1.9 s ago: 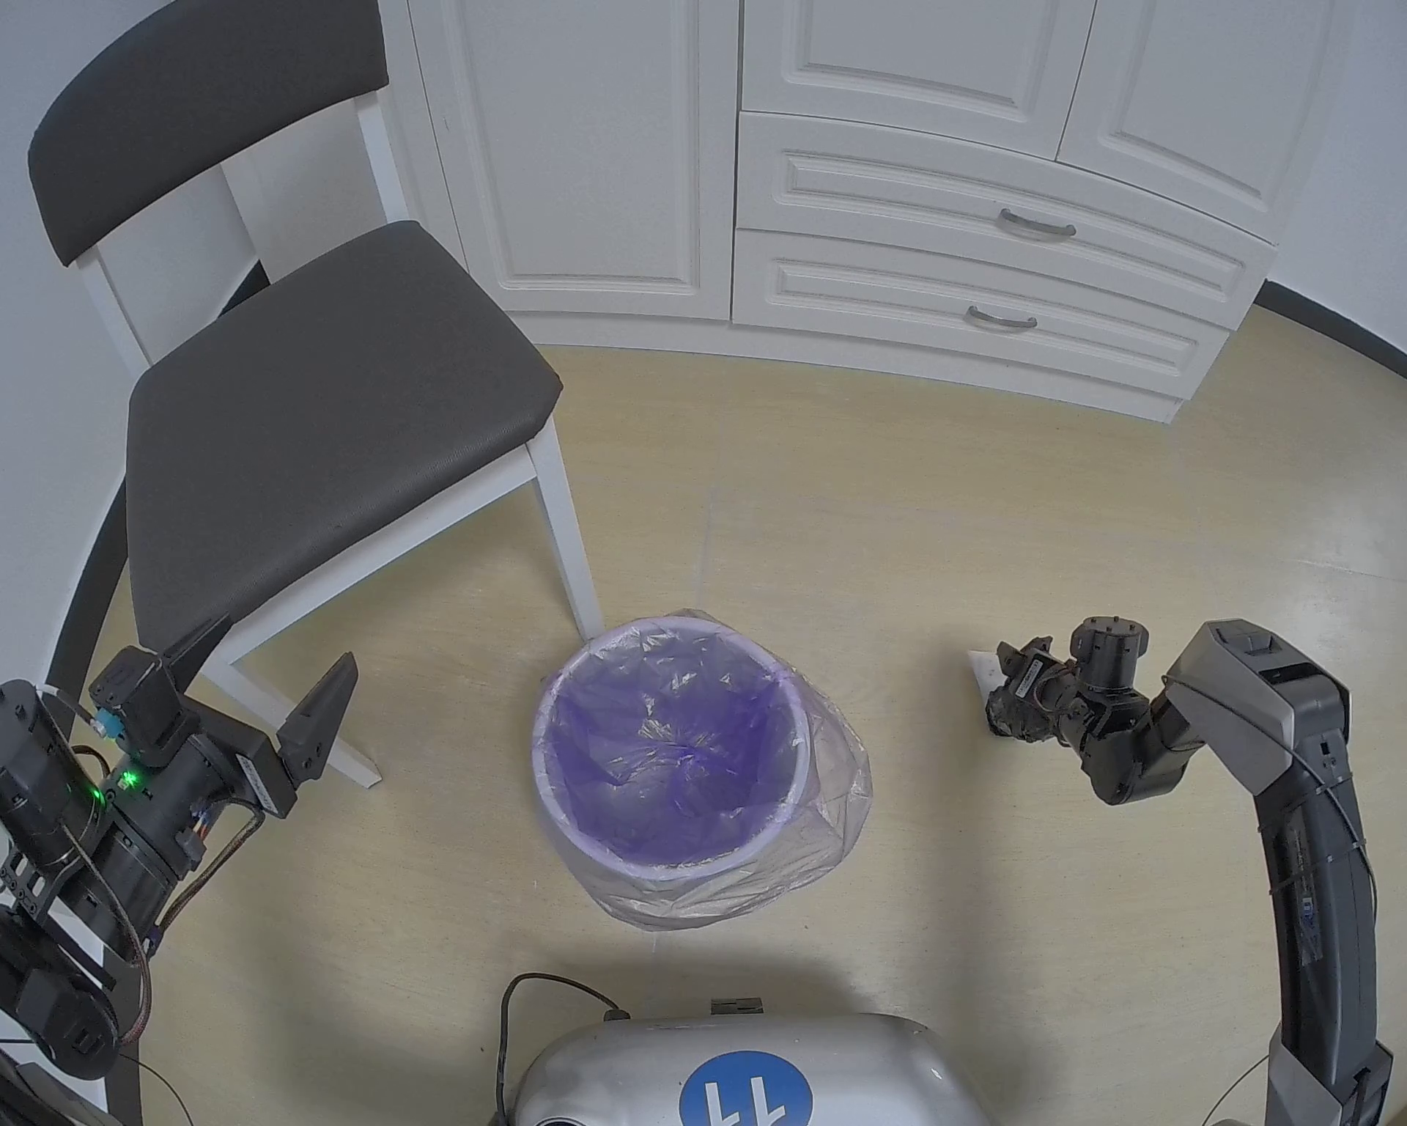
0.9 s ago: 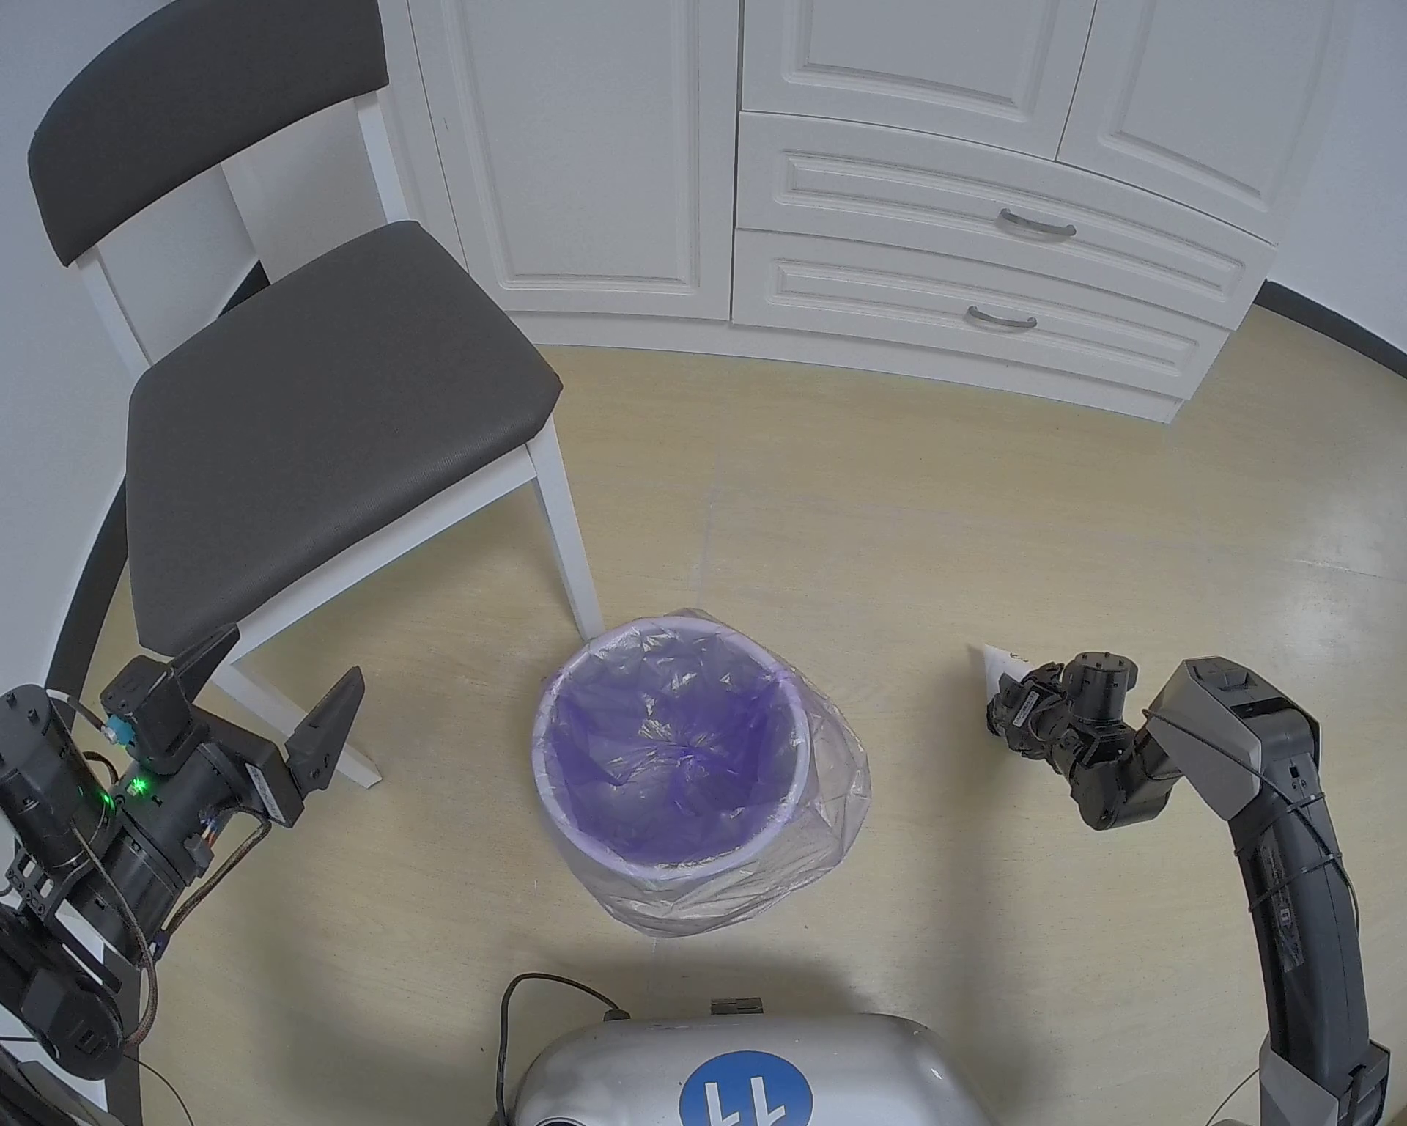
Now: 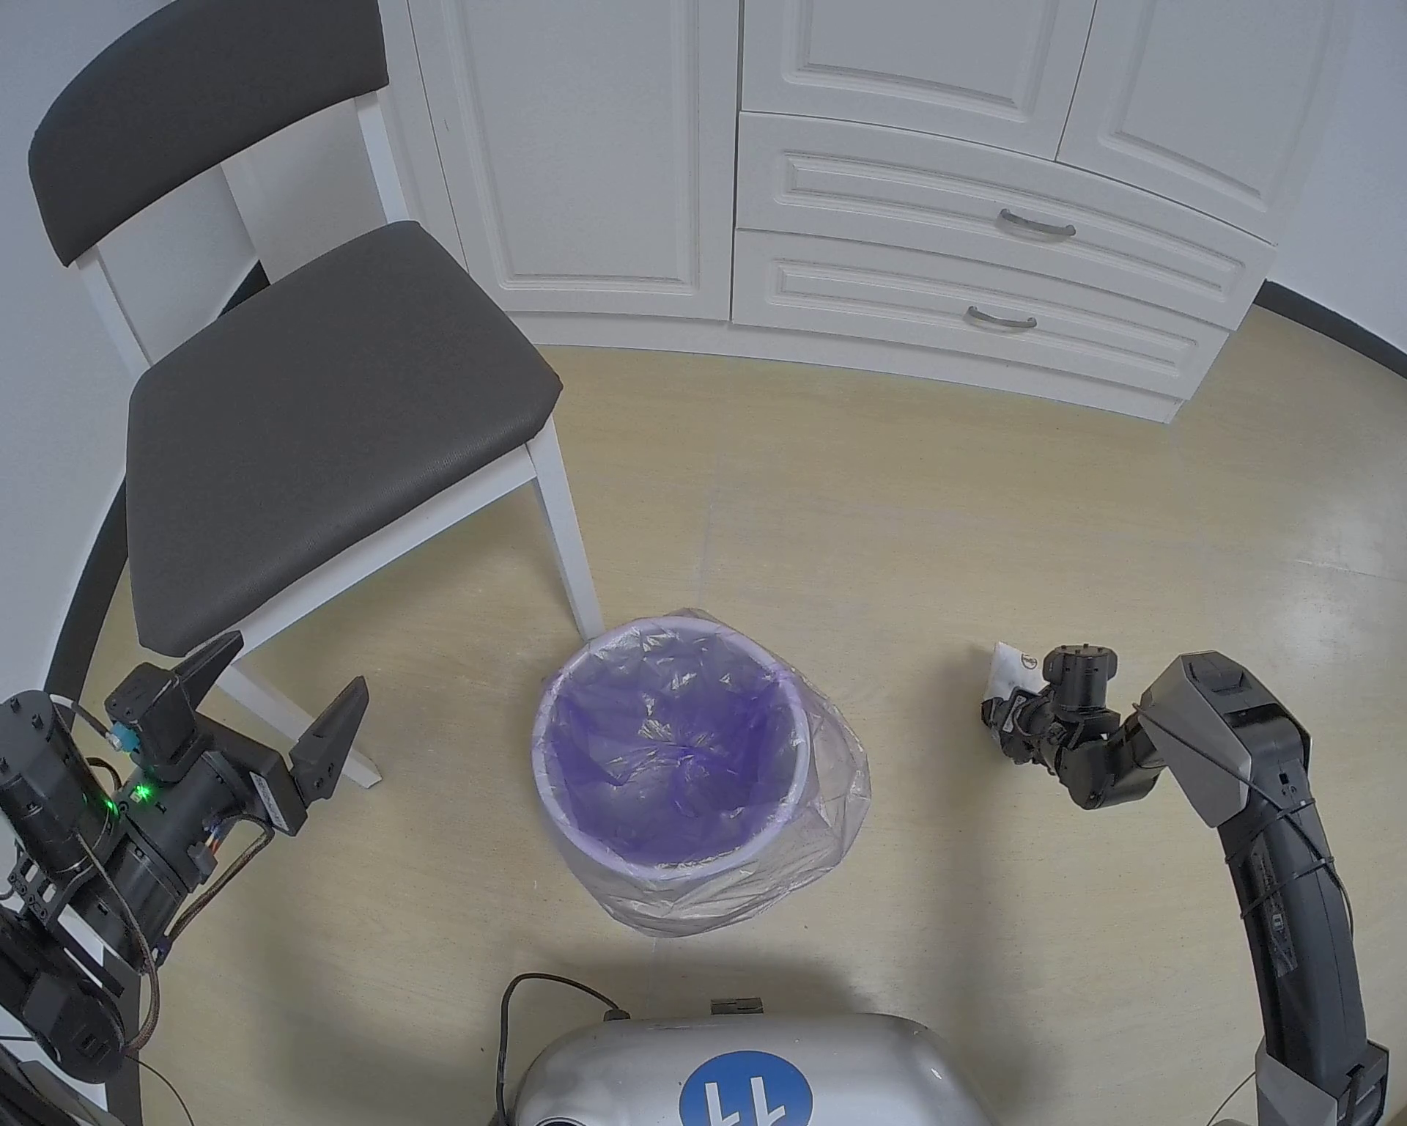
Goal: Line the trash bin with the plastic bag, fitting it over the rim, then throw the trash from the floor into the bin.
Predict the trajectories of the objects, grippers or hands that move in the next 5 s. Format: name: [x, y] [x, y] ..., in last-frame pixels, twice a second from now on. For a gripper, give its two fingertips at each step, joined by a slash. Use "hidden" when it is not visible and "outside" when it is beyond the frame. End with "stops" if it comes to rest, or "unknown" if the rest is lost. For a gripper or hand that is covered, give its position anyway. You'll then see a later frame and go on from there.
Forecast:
crumpled black plastic bag: [1013, 713] [1022, 708] [1051, 666] [1051, 530] [853, 552] [732, 697] [682, 785] [667, 764] [684, 798] [708, 847] [684, 796]
white paper wrapper: [1016, 673] [1020, 671] [1047, 627] [1044, 482] [832, 482] [700, 627] [655, 716] [647, 695] [662, 739] [675, 792] [666, 734]
robot's left gripper: [238, 642]/[357, 685] [235, 645]/[354, 691] [228, 637]/[349, 684] [219, 626]/[342, 678] [218, 623]/[343, 684] [175, 579]/[307, 653] [159, 554]/[295, 635] stops
robot's right gripper: [1028, 706]/[1033, 708] [1037, 696]/[1042, 697] [1070, 648]/[1076, 649] [1076, 505]/[1083, 504] [915, 424]/[924, 422] [738, 688]/[747, 683] [701, 721]/[710, 722] [693, 719]/[701, 722] [700, 760]/[708, 762] [717, 809]/[725, 810] [698, 761]/[705, 763]

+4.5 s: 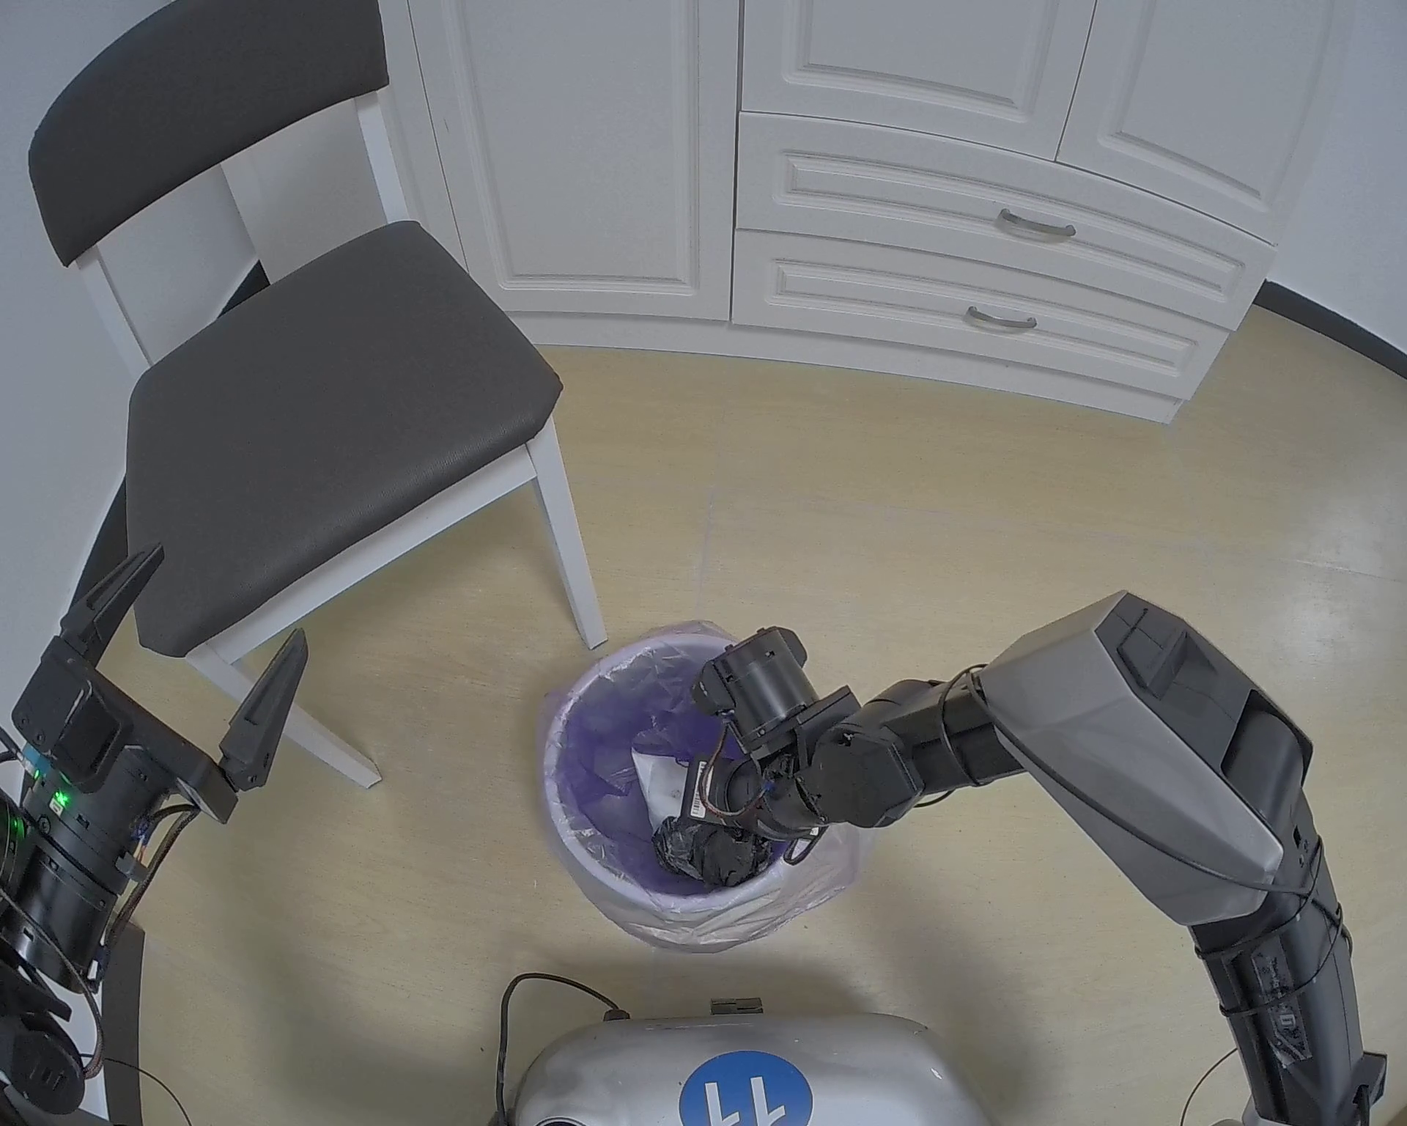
crumpled black plastic bag: [708, 847] [684, 796] [682, 781] [689, 810] [696, 811] [703, 803] [705, 762] [702, 761] [689, 771] [697, 778] [709, 788]
white paper wrapper: [675, 792] [666, 734] [670, 720] [669, 752] [676, 753] [686, 743] [688, 696] [682, 687] [670, 702] [676, 716] [680, 745]
purple trash bin: [682, 772] [671, 750] [671, 750] [683, 748] stops
translucent plastic bin liner: [697, 787] [693, 774] [693, 772] [701, 770] [704, 766] stops
robot's right gripper: [717, 809]/[725, 810] [698, 761]/[705, 763] [696, 744]/[703, 748] [701, 791]/[708, 793] [686, 759]/[692, 762] [716, 768]/[723, 771] [723, 725]/[731, 728] [714, 708]/[723, 711] [715, 737]/[723, 740] [712, 739]/[720, 742] [668, 723]/[764, 760]

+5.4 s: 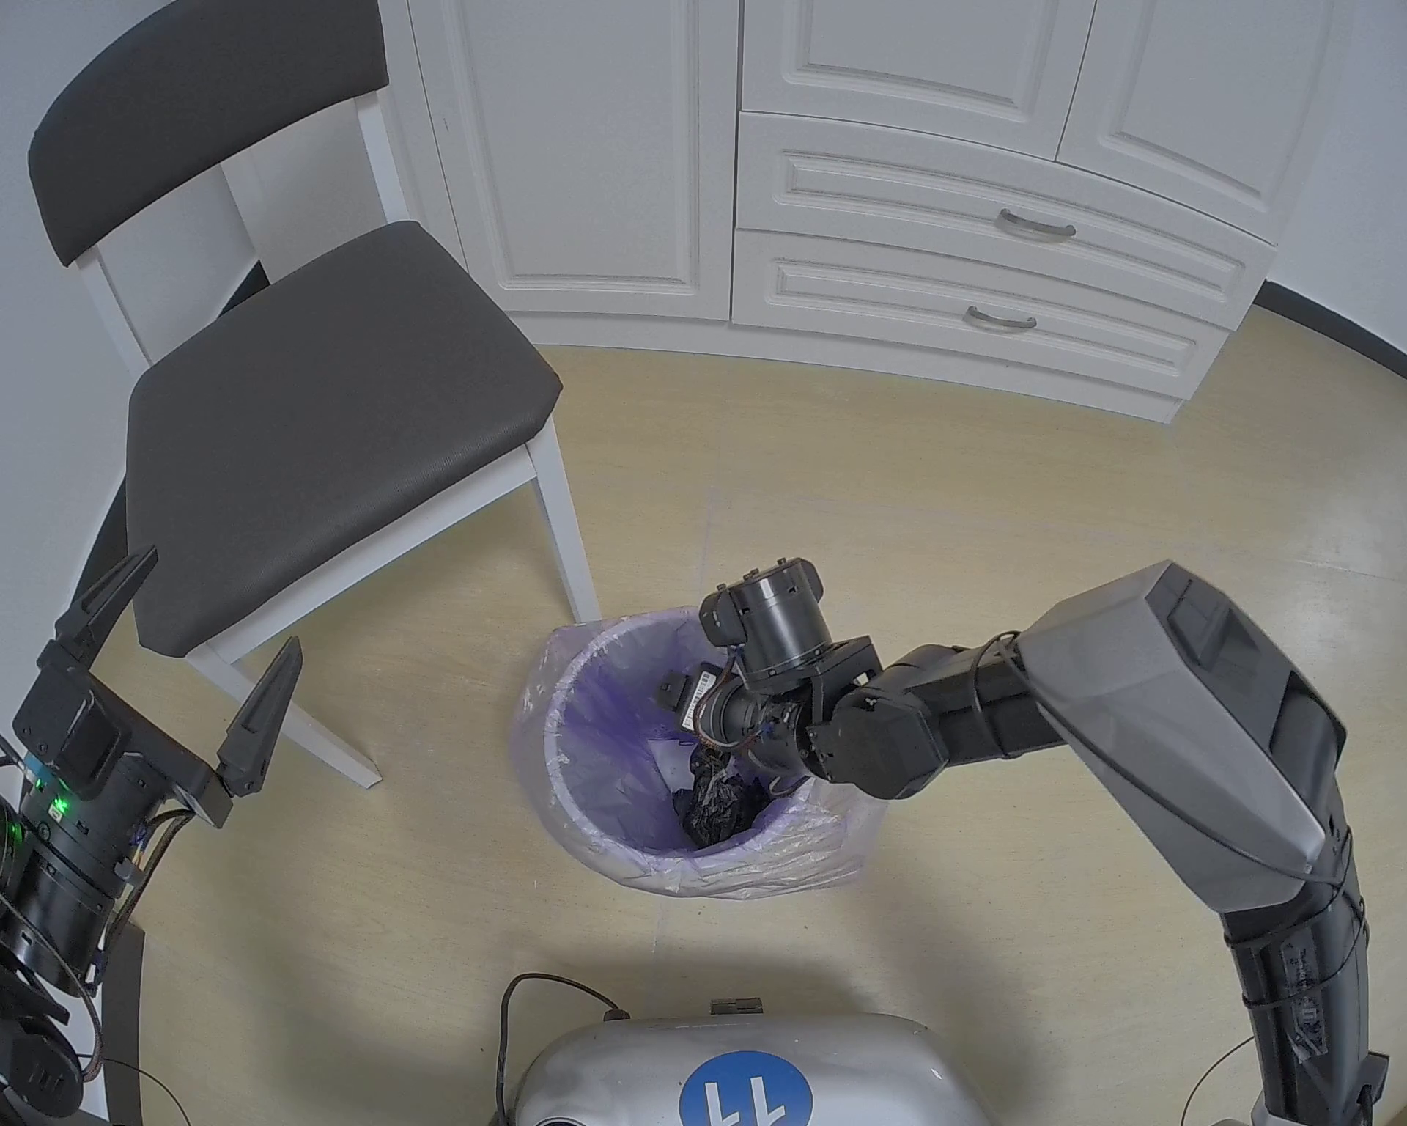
robot's left gripper: [152, 557]/[290, 643] [157, 560]/[295, 648] [167, 571]/[303, 661] [184, 584]/[317, 667] [144, 583]/[265, 628] [87, 576]/[189, 583] [42, 580]/[132, 570] outside/[82, 665] outside/[34, 814] outside/[71, 918] [50, 936]/[149, 983]
robot's right gripper: [664, 694]/[764, 732] [723, 716]/[838, 716] [834, 651]/[943, 600] [1122, 517]/[1226, 466] [1249, 567]/[1347, 530] [1372, 606]/outside outside outside outside outside [1375, 894]/outside

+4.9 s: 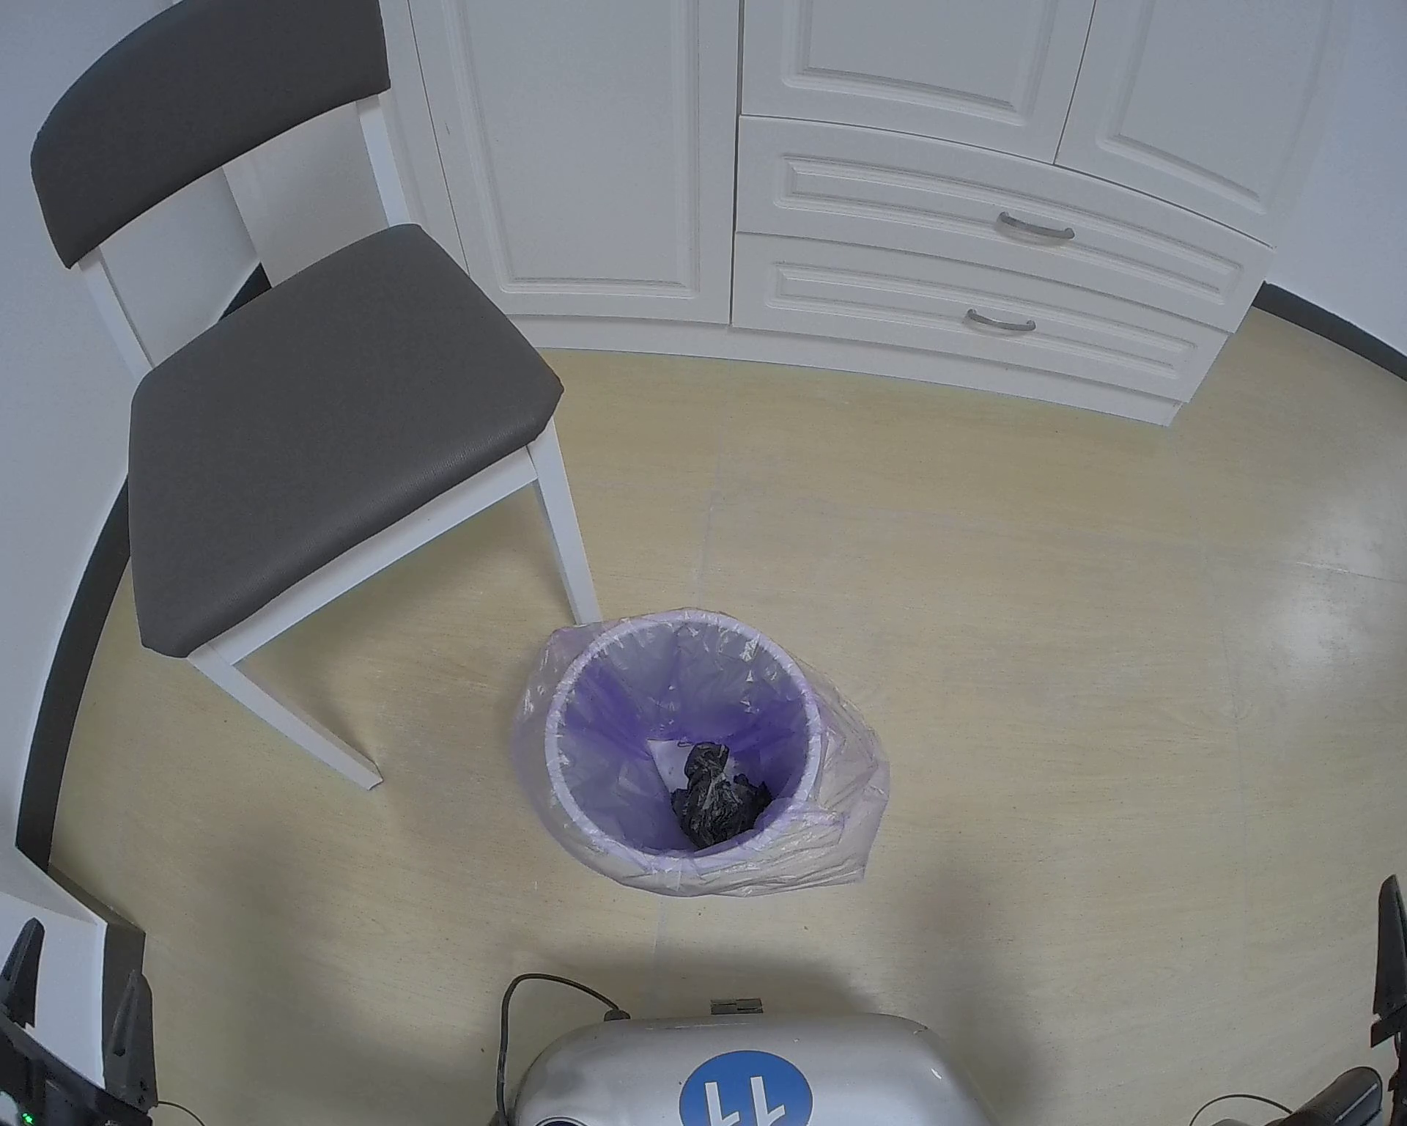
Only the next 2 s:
robot's left gripper: [39, 924]/[135, 972] [57, 943]/[157, 991] stops
robot's right gripper: [1391, 880]/outside [1342, 925]/outside [1332, 934]/outside [1308, 961]/[1384, 907] [1308, 960]/[1383, 908]

